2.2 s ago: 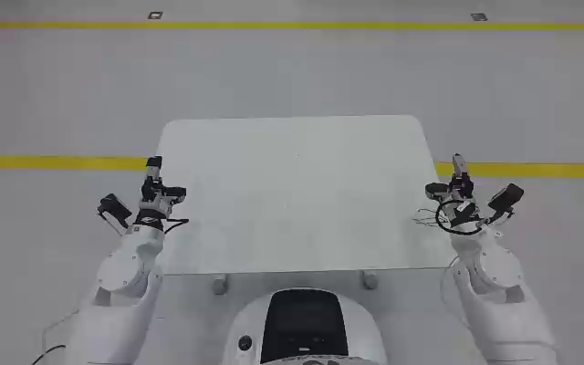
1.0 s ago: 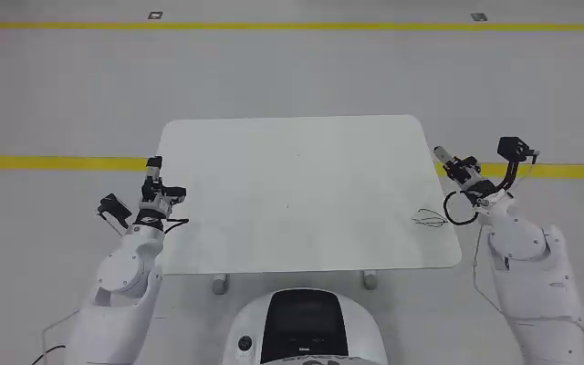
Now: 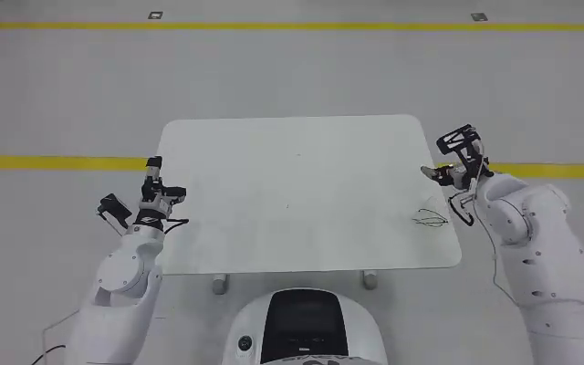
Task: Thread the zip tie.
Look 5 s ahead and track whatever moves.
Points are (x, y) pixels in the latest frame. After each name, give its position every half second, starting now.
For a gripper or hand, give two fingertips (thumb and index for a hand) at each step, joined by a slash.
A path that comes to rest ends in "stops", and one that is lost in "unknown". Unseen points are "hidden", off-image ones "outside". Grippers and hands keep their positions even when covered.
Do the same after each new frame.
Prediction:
robot's right gripper: (417, 172)/(468, 148) (403, 196)/(445, 164) (409, 205)/(449, 178) (409, 211)/(447, 184) (418, 228)/(455, 203) (419, 222)/(457, 198) (411, 223)/(448, 202) (413, 224)/(450, 202) (427, 223)/(456, 206) (432, 214)/(432, 214) (420, 218)/(427, 214)

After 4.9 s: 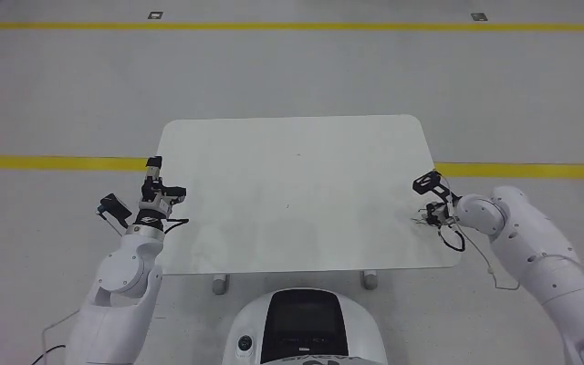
black zip tie: (430, 221) (424, 224) (423, 224) (423, 224) (423, 223) (423, 222) (424, 221) (426, 218) (431, 216) (437, 212) (439, 212)
robot's right gripper: (421, 218)/(428, 214) (413, 223)/(425, 215) (420, 223)/(431, 216) (420, 224)/(429, 218) (422, 222)/(427, 219) (419, 221)/(431, 213) (416, 222)/(427, 213) (422, 218)/(422, 218) (426, 214)/(427, 214) (431, 207)/(431, 207) (435, 203)/(436, 203)

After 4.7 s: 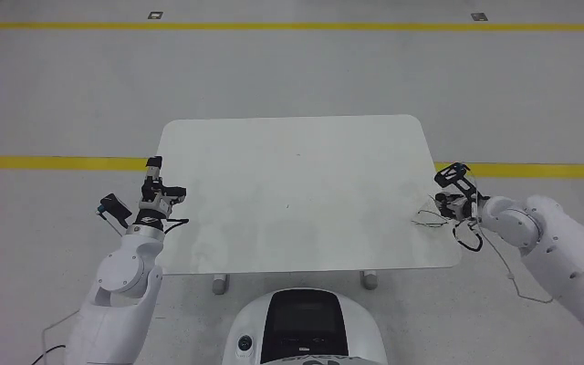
black zip tie: (440, 210) (439, 213) (434, 215) (430, 216) (419, 217) (405, 216) (393, 213) (383, 207) (374, 203) (370, 204) (365, 205)
robot's left gripper: (177, 189)/(155, 158) (177, 189)/(155, 158) (177, 189)/(155, 158) (177, 189)/(155, 158) (177, 189)/(155, 158) (177, 189)/(155, 158) (177, 189)/(155, 158) (177, 189)/(155, 158) (177, 189)/(155, 158) (177, 189)/(155, 158) (196, 186)/(190, 156)
robot's right gripper: (433, 203)/(433, 203) (434, 206)/(434, 206) (434, 206)/(434, 206) (428, 208)/(429, 208) (418, 214)/(418, 214) (393, 211)/(393, 211) (390, 211)/(390, 211) (370, 196)/(370, 196) (366, 195)/(366, 195) (360, 186)/(360, 186) (358, 193)/(358, 193)

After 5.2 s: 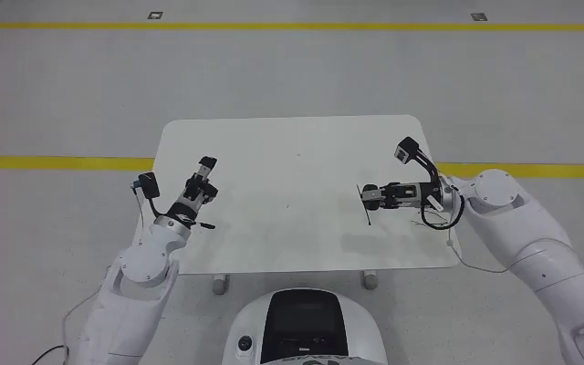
black zip tie: (363, 205) (361, 209) (359, 212) (358, 215) (361, 216) (365, 216) (365, 216) (358, 219) (353, 222) stops
robot's left gripper: (208, 186)/(211, 159) (227, 186)/(240, 163) (254, 189)/(278, 171) (282, 188)/(308, 170) (287, 187)/(315, 170) (314, 193)/(340, 180) (318, 196)/(337, 181) (317, 196)/(334, 183) (320, 195)/(335, 179) (323, 197)/(334, 181) (320, 203)/(331, 184)
robot's right gripper: (359, 197)/(359, 197) (357, 199)/(357, 199) (357, 203)/(357, 203) (354, 209)/(354, 209) (353, 208)/(353, 208) (363, 208)/(363, 208) (359, 212)/(359, 212) (357, 211)/(356, 211) (349, 213)/(349, 214) stops

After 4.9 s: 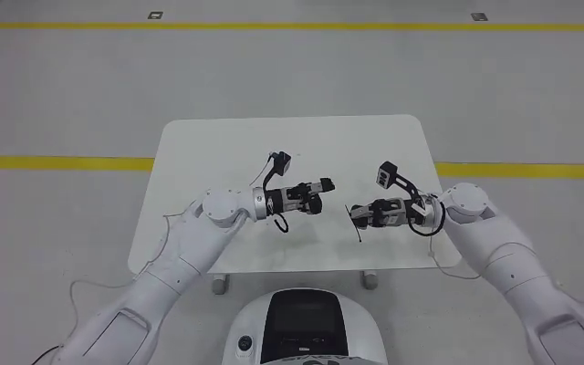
black zip tie: (353, 224) (350, 230) (345, 236) (343, 238) (346, 239) (343, 238) (342, 235) (341, 234) (341, 233) (339, 231) (337, 229)
robot's left gripper: (320, 203)/(331, 184) (322, 213)/(330, 192) (320, 215)/(332, 196) (321, 216)/(336, 199) (330, 217)/(338, 209) (333, 217)/(338, 214) (333, 218)/(338, 215) (334, 220)/(338, 217) (334, 221)/(338, 218) stops
robot's right gripper: (348, 216)/(348, 216) (345, 223)/(345, 223) (340, 229)/(340, 229) (337, 231)/(338, 231) (340, 232)/(340, 232) (338, 232)/(338, 232) (337, 229)/(337, 229) (337, 227)/(337, 227) stops

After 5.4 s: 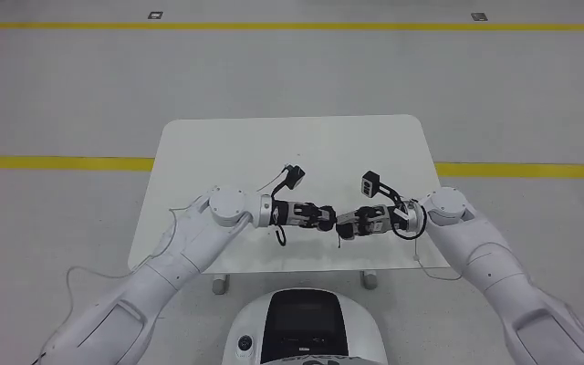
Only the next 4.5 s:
black zip tie: (336, 228) (330, 206) (328, 187) (328, 176) (322, 165) stops
robot's left gripper: (336, 218)/(336, 218) (328, 193)/(328, 193) (322, 181)/(322, 180) (322, 167)/(322, 167) (316, 160)/(316, 160) stops
robot's right gripper: (335, 221)/(335, 228) (347, 196)/(343, 227) (351, 185)/(341, 213) (355, 173)/(342, 192) (353, 167)/(344, 184) (349, 165)/(344, 180) (345, 162)/(340, 174) (338, 167)/(337, 170) stops

